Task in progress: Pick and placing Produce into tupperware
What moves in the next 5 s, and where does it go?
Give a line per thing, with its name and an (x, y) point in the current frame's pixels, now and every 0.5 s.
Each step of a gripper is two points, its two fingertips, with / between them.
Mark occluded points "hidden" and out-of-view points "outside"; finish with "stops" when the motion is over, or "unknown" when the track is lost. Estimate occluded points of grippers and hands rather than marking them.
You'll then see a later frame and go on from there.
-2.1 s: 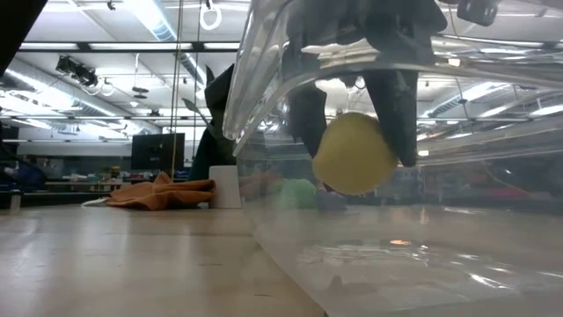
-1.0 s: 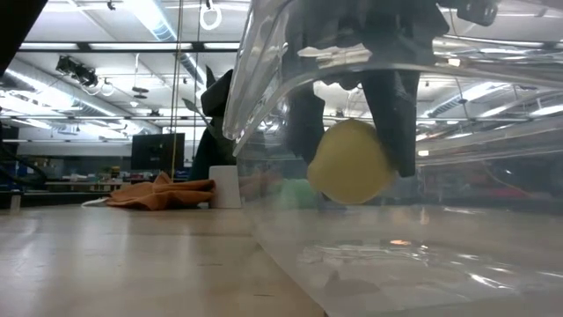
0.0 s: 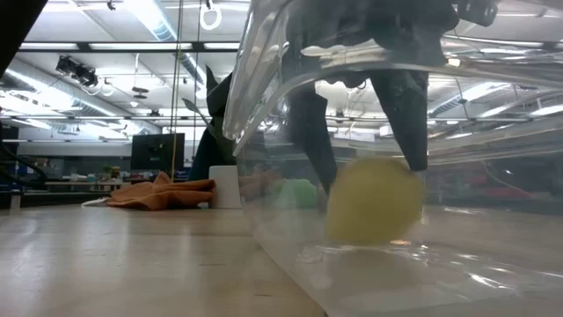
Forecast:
yellow lemon: (375, 202) (392, 204) (346, 205) (323, 205) stops
robot's left gripper: (328, 194)/(410, 166) (350, 168)/(430, 133) (308, 60)/(347, 33) outside (225, 29)/(239, 22) (320, 46)/(324, 40) (308, 20)/(310, 15) (245, 25)/(246, 24) (222, 32)/(222, 31) (195, 3)/(195, 2) (190, 35)/(189, 33)
robot's right gripper: outside outside outside outside outside outside (427, 12)/(428, 15) (395, 19)/(396, 22) (341, 64)/(342, 66) (316, 105)/(318, 107) (309, 111)/(313, 115)

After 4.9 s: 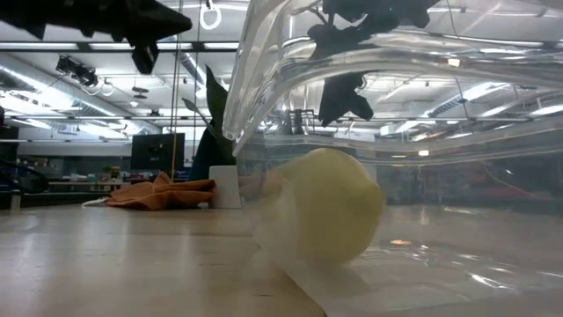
purple eggplant: hidden hidden hidden hidden hidden hidden hidden (299, 134) (305, 94) (335, 40) (389, 54)
robot's left gripper: (191, 26)/(191, 24) (183, 69)/(182, 66) (183, 68)/(183, 67) (183, 69)/(183, 67) (183, 69)/(183, 67) (183, 69)/(183, 66) (183, 68)/(183, 67) (183, 69)/(183, 68) (181, 67)/(181, 65) (180, 66)/(179, 63) (178, 63)/(177, 62)
robot's right gripper: (310, 109)/(313, 113) (312, 120)/(315, 128) (321, 166)/(316, 168) (328, 194)/(317, 187) (324, 200)/(315, 194) (322, 199)/(317, 196) (290, 167)/(289, 166) (261, 109)/(261, 112) (272, 77)/(270, 89) (316, 8)/(308, 40) outside/(381, 28)

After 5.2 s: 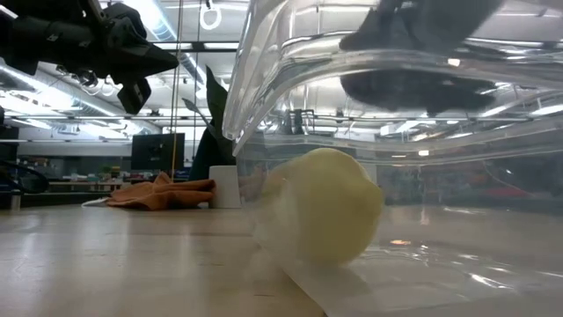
purple eggplant: (413, 79) (412, 122) (406, 157) (412, 184) (405, 201) (400, 210) stops
robot's left gripper: (178, 64)/(177, 61) (178, 64)/(177, 62) (177, 65)/(177, 64) (175, 71)/(175, 70) (174, 71)/(173, 68) (174, 71)/(173, 69) (174, 73)/(173, 71) stops
robot's right gripper: (422, 39)/(395, 73) (420, 86)/(388, 112) (418, 140)/(380, 154) (420, 175)/(383, 180) (406, 198)/(372, 200) (412, 137)/(367, 153) (351, 42)/(327, 66) (333, 111)/(335, 116) (384, 111)/(394, 115) (374, 130)/(386, 140) (343, 130)/(353, 140)

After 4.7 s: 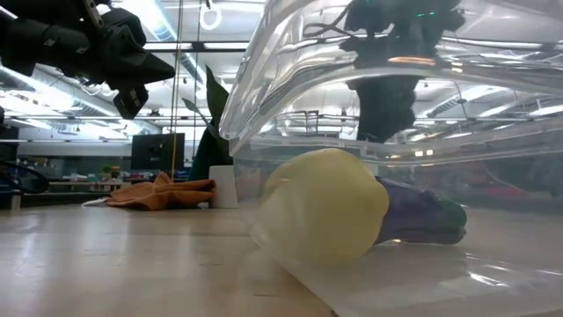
robot's right gripper: (359, 135)/(370, 145) (337, 129)/(346, 138) (333, 133)/(341, 142) (305, 154)/(308, 157) (312, 178)/(312, 176) (314, 186)/(313, 183) (313, 196)/(312, 193) (313, 196)/(312, 193) (316, 191)/(315, 189) (321, 161)/(319, 162) (321, 92)/(319, 102)

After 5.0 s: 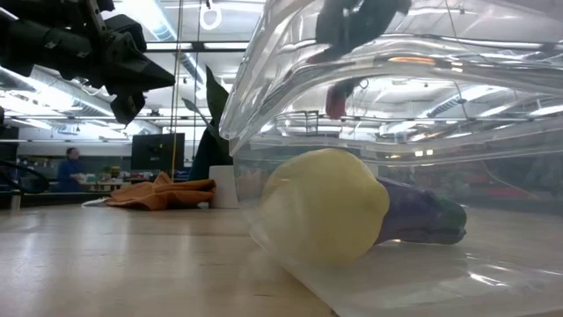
purple eggplant: (400, 210) (400, 210) (400, 210) (400, 210) (400, 210) (396, 209) (391, 208) (387, 207) (392, 208) (388, 208) hidden
red tomato: (336, 105) hidden hidden hidden (424, 57) (423, 88) (422, 119) (421, 150) (416, 151) (418, 169) (424, 181)
robot's left gripper: (174, 82)/(174, 80) (174, 83)/(173, 81) (172, 85)/(172, 82) (167, 86)/(166, 84) (164, 90)/(164, 88) (162, 95)/(161, 93) (160, 97)/(159, 94) stops
robot's right gripper: (321, 92)/(319, 102) outside/(322, 32) outside outside (468, 9)/(379, 82) (501, 104)/(397, 152) (475, 125)/(384, 164) (457, 129)/(374, 165) (452, 130)/(371, 165) (461, 154)/(376, 187) (487, 145)/(377, 189)

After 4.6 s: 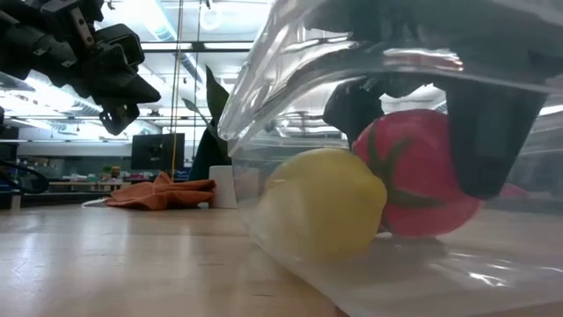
red tomato: (418, 173) (425, 182) (433, 191) (453, 193) (466, 195) (471, 195) (461, 195) stops
robot's right gripper: (461, 153)/(375, 187) (496, 142)/(387, 185) (404, 26)/(354, 80) (387, 102)/(379, 114) (311, 144)/(323, 148) (284, 136)/(294, 140) (275, 165)/(286, 165) (273, 185)/(284, 182) (270, 182)/(281, 180) stops

